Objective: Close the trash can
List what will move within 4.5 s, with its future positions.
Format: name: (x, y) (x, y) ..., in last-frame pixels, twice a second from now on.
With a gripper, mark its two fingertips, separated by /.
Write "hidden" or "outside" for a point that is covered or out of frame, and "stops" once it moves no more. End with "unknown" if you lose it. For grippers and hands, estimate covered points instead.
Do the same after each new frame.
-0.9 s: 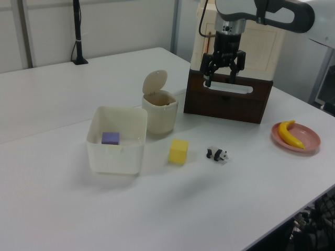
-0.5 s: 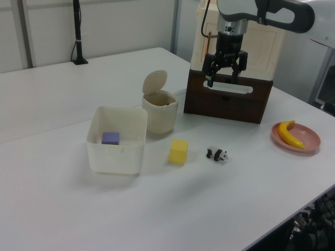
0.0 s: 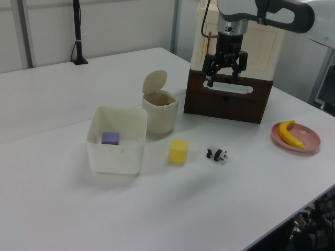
gripper: (232, 84)/(210, 86) (229, 86)/(211, 88) (200, 79)/(200, 79) (171, 62)/(171, 62) (158, 59)/(157, 59) (160, 76)/(160, 76) (165, 97)/(165, 97) (165, 102)/(165, 102) (183, 81)/(173, 83) (223, 85)/(202, 90)

